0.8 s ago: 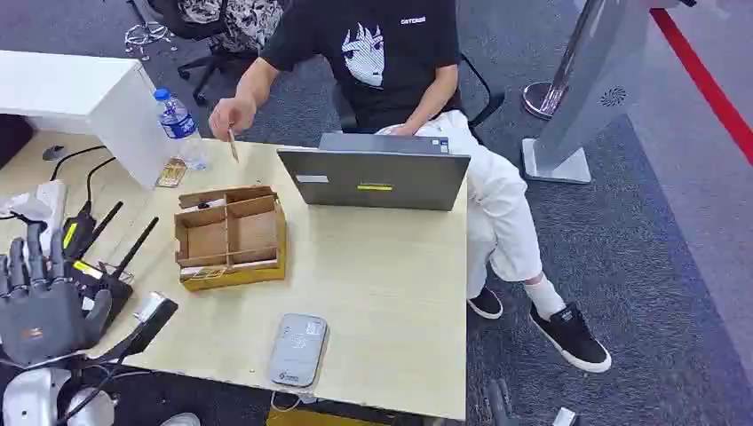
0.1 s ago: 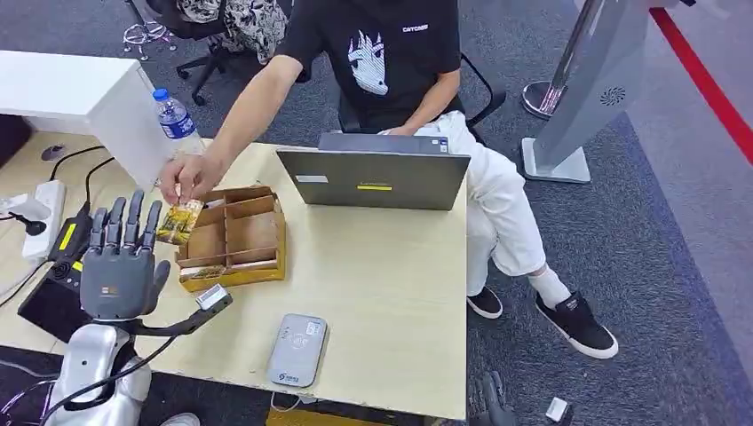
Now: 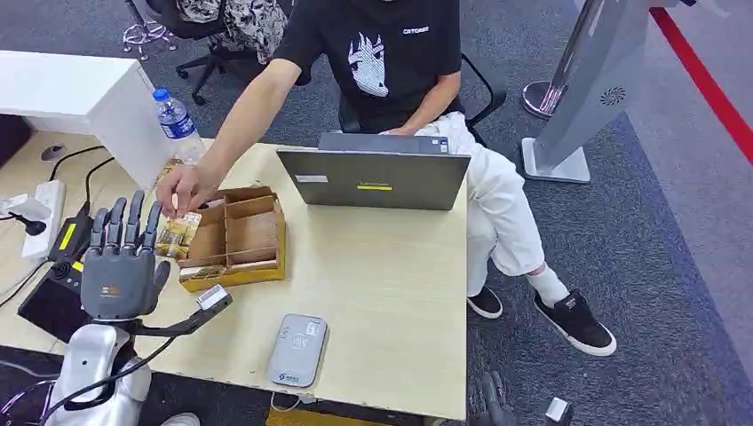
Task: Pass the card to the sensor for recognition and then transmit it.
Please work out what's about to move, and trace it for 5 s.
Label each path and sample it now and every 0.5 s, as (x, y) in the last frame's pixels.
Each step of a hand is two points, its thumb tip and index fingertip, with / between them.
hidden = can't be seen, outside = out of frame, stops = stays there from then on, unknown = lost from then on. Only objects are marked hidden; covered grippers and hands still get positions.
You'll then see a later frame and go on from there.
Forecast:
yellow printed card: (177, 234) (187, 229) (194, 225) (237, 237) (293, 294) hidden (339, 277) (281, 233) (248, 203) (230, 182) (268, 133)
left robot hand: (165, 262)/(158, 202) (180, 247)/(175, 212) (193, 235)/(191, 219) (238, 246)/(239, 234) (291, 302)/(299, 289) (324, 335)/(335, 323) (333, 307)/(344, 296) (280, 239)/(287, 225) (251, 217)/(253, 197) (236, 206)/(234, 183) (247, 227)/(228, 161)
right robot hand: (495, 372)/(486, 377) (491, 369)/(481, 376) (487, 367)/(474, 375) (487, 366)/(476, 374) (493, 369)/(482, 375) (495, 369)/(483, 375) (493, 368)/(481, 375) (488, 367)/(477, 375) stops
human hand on the left: (193, 206)/(180, 215) (202, 207)/(189, 213) (209, 206)/(195, 209) (272, 180)/(255, 188) (259, 225)/(253, 240) (261, 245)/(260, 263) (258, 206)/(246, 233) (259, 192)/(231, 207) (252, 187)/(226, 193) (241, 175)/(221, 178) (264, 126)/(255, 131)

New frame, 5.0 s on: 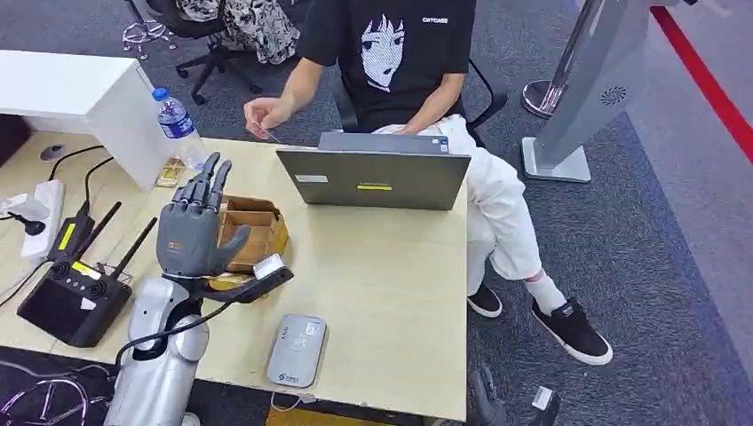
yellow printed card: (268, 133) (278, 159) (288, 171) stops
thin patterned card: hidden (192, 275) (192, 275) hidden hidden hidden hidden hidden (207, 225) (197, 212) (187, 199)
left robot hand: (247, 227)/(228, 161) (286, 296)/(295, 235) (256, 328)/(277, 270) (225, 314)/(237, 255) (220, 301)/(225, 243) (226, 297)/(230, 241) (229, 294)/(234, 256) (221, 270)/(224, 256) (211, 232)/(210, 218) (199, 221)/(196, 206) (188, 210)/(183, 194)
right robot hand: (485, 365)/(473, 373) (491, 368)/(479, 374) (497, 371)/(486, 376) (499, 373)/(487, 377) (496, 372)/(485, 377) (493, 370)/(481, 376) stops
human hand on the left: (264, 126)/(255, 131) (280, 145)/(268, 153) (287, 152)/(279, 164) (287, 155)/(280, 168) (286, 155)/(279, 169) (284, 153)/(278, 166) (283, 150)/(277, 162) (275, 144)/(269, 155) (251, 135)/(242, 142) (223, 161)/(212, 165) (195, 187)/(181, 187)

